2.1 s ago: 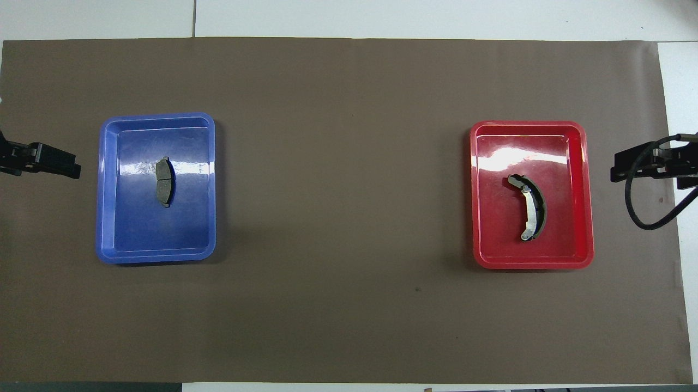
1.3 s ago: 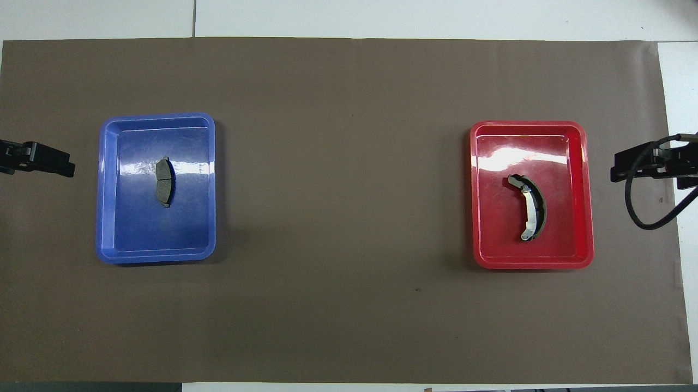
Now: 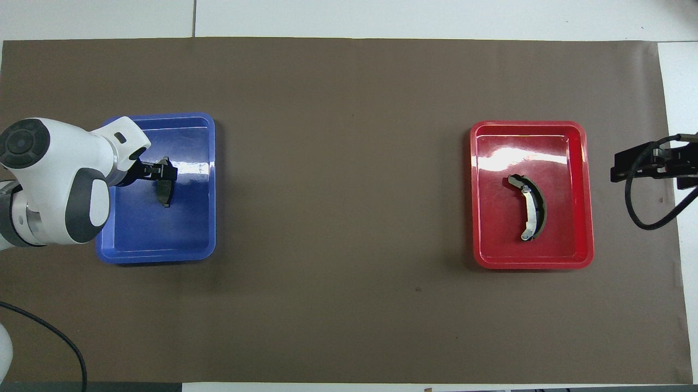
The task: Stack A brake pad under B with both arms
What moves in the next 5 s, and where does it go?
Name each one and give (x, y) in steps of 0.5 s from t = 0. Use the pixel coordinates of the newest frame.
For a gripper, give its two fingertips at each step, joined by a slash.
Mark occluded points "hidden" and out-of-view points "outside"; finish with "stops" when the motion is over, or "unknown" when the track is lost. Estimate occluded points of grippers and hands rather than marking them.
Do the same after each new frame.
small dark brake pad: (164, 182) (163, 182) (190, 179) hidden hidden (336, 201) stops
curved brake shoe: (529, 207) (529, 207) (529, 207) (529, 207) (529, 207) (529, 207) (528, 205) (514, 195) (436, 181) (392, 177) hidden
robot's left gripper: (167, 173)/(128, 171) (172, 177)/(143, 176) (171, 178)/(154, 177) (295, 185)/(279, 185) (344, 197)/(329, 196) (294, 180)/(251, 182) (159, 189)/(110, 190) (64, 174)/(3, 178) (54, 178)/outside (48, 178)/outside (49, 178)/outside
robot's right gripper: (680, 181)/(617, 174) (679, 179)/(616, 173) (669, 180)/(608, 174) (615, 194)/(566, 197) (568, 192)/(529, 200) (555, 197)/(519, 205) (541, 200)/(523, 204) (529, 186)/(512, 189) (448, 179)/(429, 180) (381, 179)/(362, 179) (361, 188)/(343, 188)

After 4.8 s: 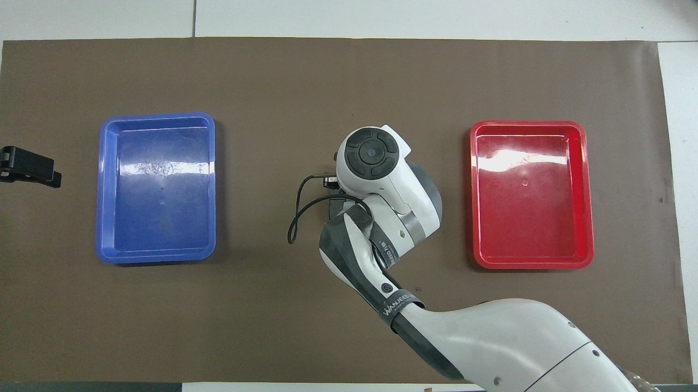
robot's right gripper: (364, 185)/(347, 184) (357, 190)/(340, 190) (354, 194)/(337, 195) (355, 195)/(338, 195) (355, 194)/(337, 195) (364, 194)/(327, 195) (412, 161)/(370, 157) (537, 141)/(487, 133) (643, 165)/(585, 157) (682, 168)/(618, 161) (665, 171)/(603, 164)

